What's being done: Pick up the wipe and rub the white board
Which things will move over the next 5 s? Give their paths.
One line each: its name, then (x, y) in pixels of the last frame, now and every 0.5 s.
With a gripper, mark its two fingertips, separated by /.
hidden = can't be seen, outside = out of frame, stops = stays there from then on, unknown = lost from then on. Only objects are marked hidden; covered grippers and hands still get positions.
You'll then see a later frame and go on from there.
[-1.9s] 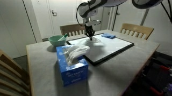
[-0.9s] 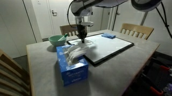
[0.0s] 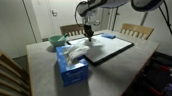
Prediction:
white tissue: (92, 41) (87, 44) (93, 42) (99, 41) (96, 42) (90, 44) (94, 43) (99, 41) (93, 40) (95, 40) (97, 39)
gripper: (91, 41)/(91, 41) (84, 44)/(84, 44) (89, 43)/(89, 43) (99, 40)/(99, 40) (95, 42)/(95, 42) (87, 45)/(87, 45) (94, 42)/(93, 42) (97, 40)/(97, 40) (92, 41)/(92, 41) (94, 40)/(94, 40) (97, 39)/(97, 39)

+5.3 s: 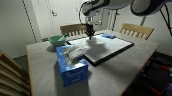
gripper: (91, 39)/(91, 39) (90, 39)/(89, 39) (95, 38)/(95, 38) (89, 39)/(89, 39) (88, 40)/(88, 40) (88, 40)/(88, 40) (90, 40)/(90, 40) (92, 40)/(92, 40) (88, 41)/(88, 41) (89, 42)/(89, 42) (94, 41)/(94, 41)

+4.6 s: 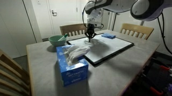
white tissue: (91, 42) (95, 41) (96, 41) (96, 41) (98, 41) (100, 39) (105, 34) (114, 29) (123, 24) (129, 25) (128, 31)
gripper: (90, 42)/(90, 42) (94, 41)/(94, 41) (95, 41)/(95, 41) (95, 41)/(95, 41) (97, 41)/(97, 41) (100, 34)/(100, 34) (108, 26)/(108, 26) (118, 21)/(118, 21) (126, 16)/(126, 16) (132, 17)/(132, 17) (129, 24)/(129, 24)

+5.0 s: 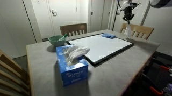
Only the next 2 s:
white tissue: (128, 31) (125, 36) (124, 37) stops
gripper: (129, 24)/(129, 24) (119, 36)/(119, 36) (119, 37)/(117, 37) (119, 36)/(113, 35) (118, 29)/(111, 29)

